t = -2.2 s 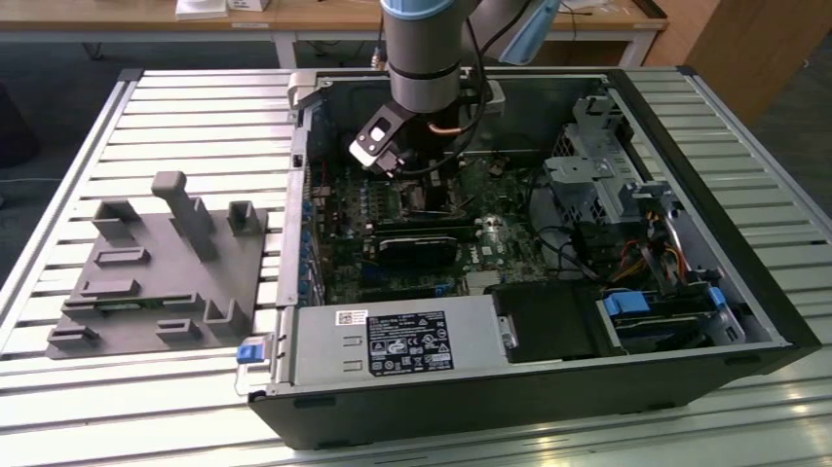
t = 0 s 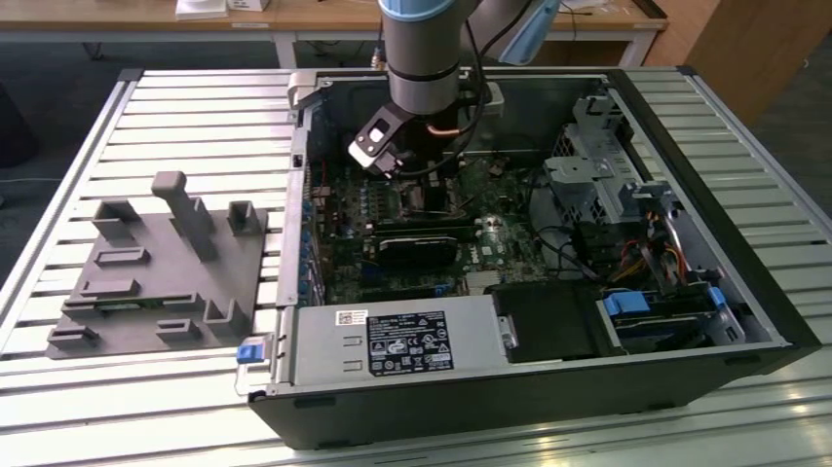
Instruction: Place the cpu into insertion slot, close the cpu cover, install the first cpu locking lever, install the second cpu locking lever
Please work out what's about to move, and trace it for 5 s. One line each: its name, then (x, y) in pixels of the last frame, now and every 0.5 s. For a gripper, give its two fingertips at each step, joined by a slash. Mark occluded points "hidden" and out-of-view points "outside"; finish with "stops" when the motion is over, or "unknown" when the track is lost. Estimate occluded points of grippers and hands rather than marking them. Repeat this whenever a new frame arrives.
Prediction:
gripper: (430, 220)/(426, 194) (431, 219)/(426, 192) (431, 216)/(426, 190) (431, 210)/(428, 194) (430, 205)/(429, 199) (430, 202)/(430, 202) (430, 202)/(430, 201) (430, 201)/(430, 200) (430, 198)/(430, 198) (431, 194)/(431, 194) (431, 190)/(431, 189)

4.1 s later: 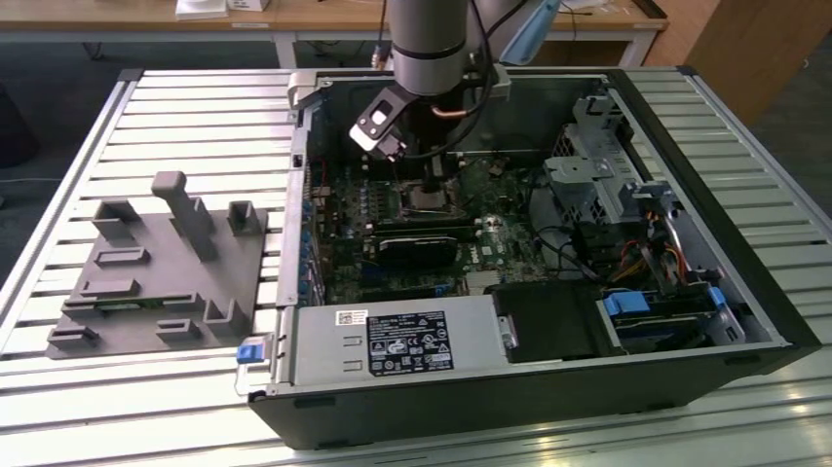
gripper: (430, 197)/(430, 197) (431, 193)/(431, 193) (431, 189)/(431, 188) (432, 180)/(432, 180) (434, 168)/(434, 168) (435, 166)/(434, 165) (438, 166)/(438, 166) (448, 166)/(448, 166) (453, 168)/(453, 167) (454, 173)/(454, 173) (462, 174)/(462, 173)

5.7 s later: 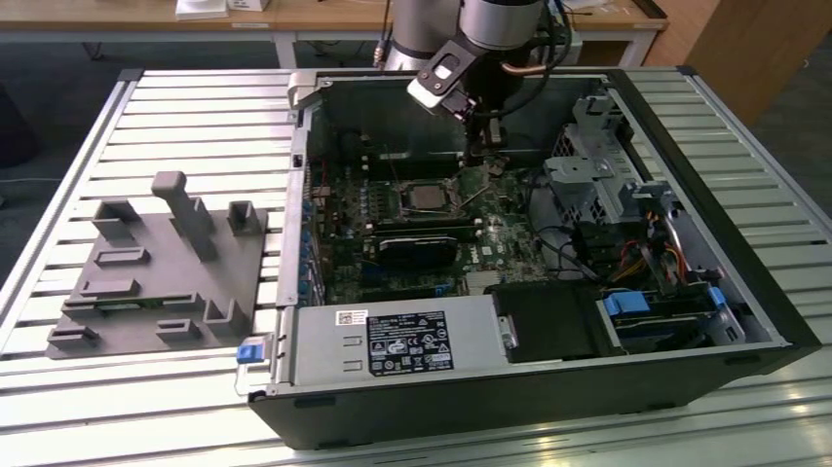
gripper: (472, 172)/(472, 172) (477, 172)/(477, 172) (483, 172)/(483, 172) (486, 173)/(486, 173) (490, 173)/(490, 173) (494, 172)/(494, 172) (497, 173)/(497, 173) (498, 176)/(498, 176) (495, 179)/(495, 179) (485, 180)/(485, 180) (476, 181)/(476, 180)

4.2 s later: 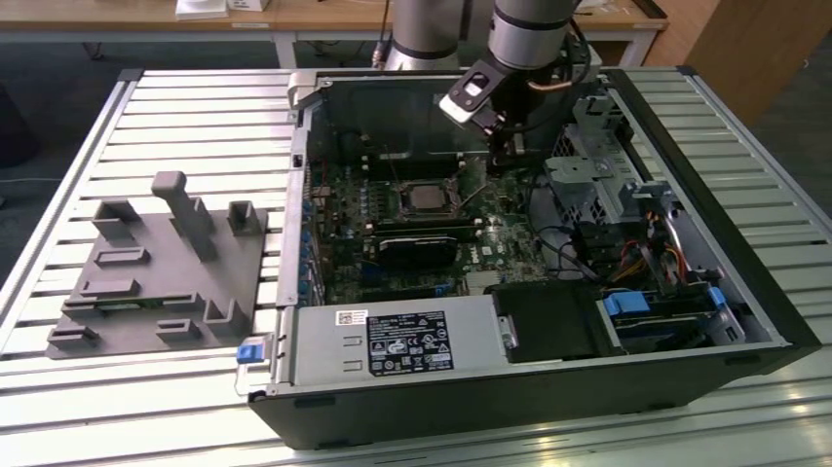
metal CPU socket cover: (472, 183) (467, 181) (461, 180) (456, 178) (444, 184) (428, 195) stops
gripper: (491, 179)/(491, 179) (481, 180)/(481, 180) (474, 181)/(474, 181) (467, 182)/(467, 181) (462, 183)/(462, 182) (460, 183)/(460, 183) (459, 184)/(459, 184) (459, 184)/(459, 184) (458, 184)/(458, 184) (456, 185)/(456, 185) (451, 186)/(451, 186)

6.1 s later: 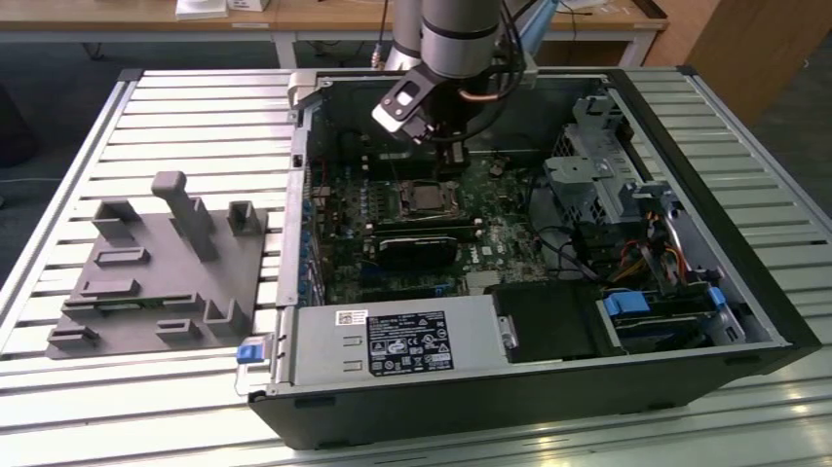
gripper: (442, 187)/(442, 187) (441, 188)/(441, 188) (438, 189)/(438, 189) (432, 191)/(432, 191) (428, 193)/(428, 193) (427, 196)/(427, 196) (421, 198)/(421, 197) (416, 199)/(416, 199) stops

